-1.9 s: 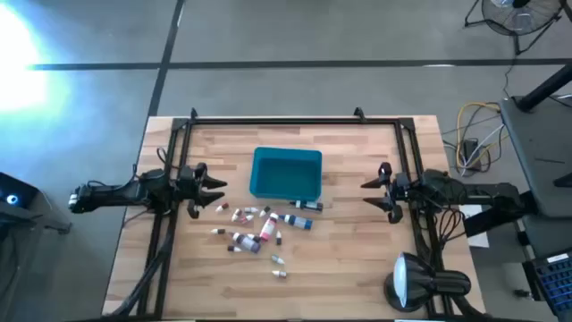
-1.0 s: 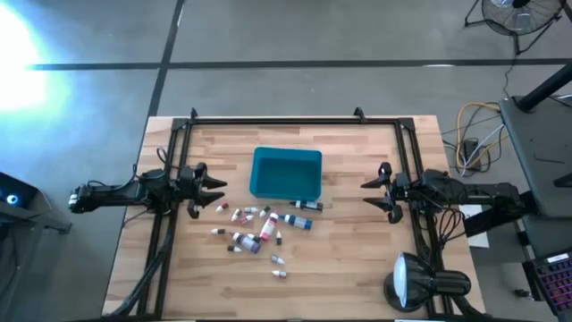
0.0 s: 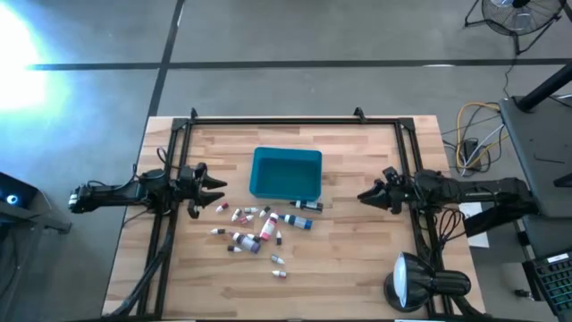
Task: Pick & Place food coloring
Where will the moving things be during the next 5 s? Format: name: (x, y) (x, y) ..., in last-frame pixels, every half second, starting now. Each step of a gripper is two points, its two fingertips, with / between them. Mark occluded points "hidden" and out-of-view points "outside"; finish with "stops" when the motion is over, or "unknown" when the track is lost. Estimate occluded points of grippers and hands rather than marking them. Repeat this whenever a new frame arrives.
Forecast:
large blue food coloring bottle: (297, 221) (297, 221) (297, 221) (297, 221) (297, 221) (297, 221) (297, 221) (298, 222) (299, 221) (299, 190) (299, 159)
robot's right gripper: (359, 199)/(356, 196) (334, 213)/(337, 208) (320, 214)/(326, 206) (306, 211)/(311, 201) (300, 211)/(305, 202) (295, 224)/(297, 213) (285, 223)/(288, 213) (286, 224)/(289, 214) (289, 221)/(291, 215) (273, 168)/(278, 163) (295, 156)/(302, 153)

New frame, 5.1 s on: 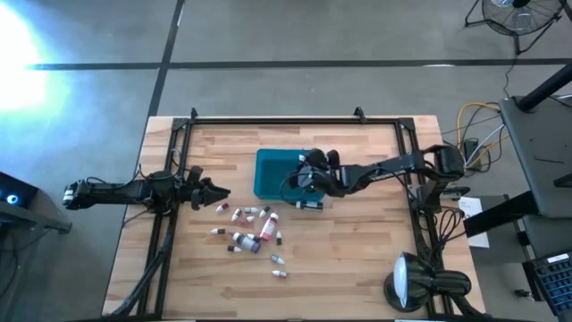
large blue food coloring bottle: (302, 164) (311, 172) (309, 181) stops
robot's right gripper: (299, 159)/(306, 156) (308, 167)/(315, 164) (307, 180)/(314, 176) (308, 187)/(316, 180) (317, 218)/(319, 205) (298, 215)/(300, 203) (300, 209)/(302, 197) (298, 210)/(301, 199) (306, 220)/(308, 208) (307, 222)/(307, 210) (307, 219)/(307, 213)

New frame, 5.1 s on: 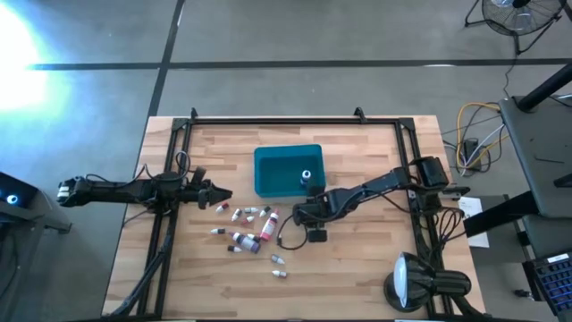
large black food coloring bottle: hidden (319, 166) (323, 151) (314, 153) (312, 158) (311, 163) stops
robot's left gripper: (231, 194)/(232, 196) (232, 194)/(232, 196) (232, 194)/(233, 196) (232, 195)/(233, 197) (232, 194)/(233, 196) (232, 194)/(233, 196) (233, 188)/(233, 189) (224, 217)/(223, 222) (235, 220)/(233, 227) (239, 225)/(236, 236) (241, 229)/(236, 240)
robot's right gripper: (308, 218)/(308, 213) (318, 156)/(323, 154) (322, 138)/(327, 137) (309, 148)/(313, 146) (306, 150)/(313, 146) (305, 151)/(312, 147) (303, 162)/(309, 156) (319, 198)/(323, 190) (323, 199)/(328, 192) (325, 198)/(330, 191) (327, 199)/(333, 191)

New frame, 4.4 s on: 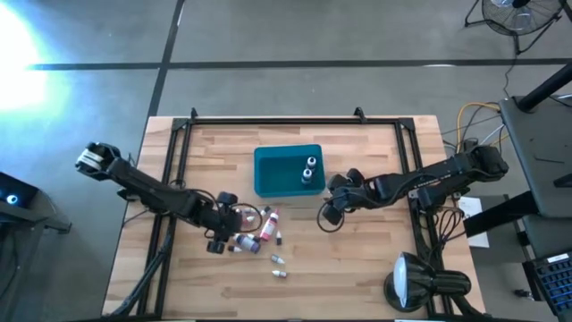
large purple food coloring bottle: (247, 242) (247, 242) (247, 242) (245, 242) (245, 242) (245, 242) (245, 242) (248, 242) (225, 247) (175, 241) (171, 240)
robot's left gripper: (239, 224)/(237, 234) (241, 228)/(236, 240) (241, 231)/(237, 239) (231, 234)/(230, 237) (231, 232)/(230, 234) (235, 231)/(232, 240) (238, 232)/(235, 241) (239, 236)/(237, 240) (211, 242)/(211, 246) (171, 241)/(173, 245) (167, 241)/(169, 245)

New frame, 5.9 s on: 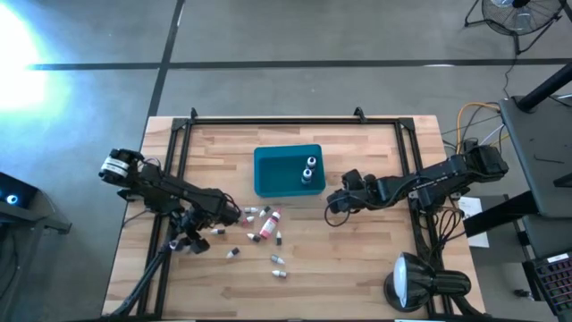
robot's left gripper: (174, 243)/(177, 248) (177, 242)/(180, 247) (178, 240)/(182, 247) (181, 240)/(187, 249) (191, 220)/(198, 230) (175, 237)/(187, 241) (177, 244)/(189, 246) (179, 246)/(191, 248) (180, 245)/(188, 246) (185, 244)/(190, 244) (218, 205)/(222, 206)

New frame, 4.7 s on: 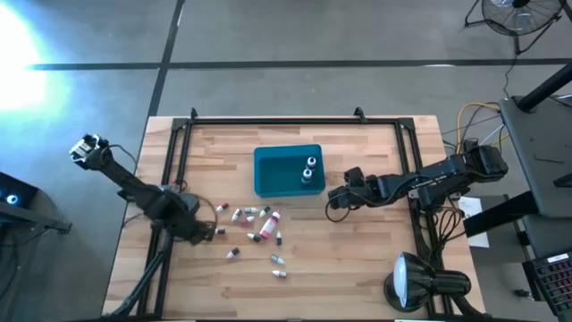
robot's left gripper: (195, 234)/(200, 234) (225, 186)/(229, 189) (259, 155)/(262, 158) (260, 152)/(262, 156) (261, 146)/(264, 152) (258, 141)/(261, 149) (245, 174)/(249, 181) (237, 212)/(240, 219) (261, 218)/(266, 224) (276, 213)/(283, 219) (276, 211)/(283, 216)
robot's right gripper: (337, 190)/(345, 187) (336, 192)/(344, 189) (336, 191)/(344, 189) (337, 192)/(344, 188) (337, 192)/(344, 188) (334, 193)/(342, 189) (317, 208)/(321, 201) (313, 209)/(319, 207) (326, 220)/(333, 222) (334, 225)/(342, 225) (335, 226)/(342, 224)

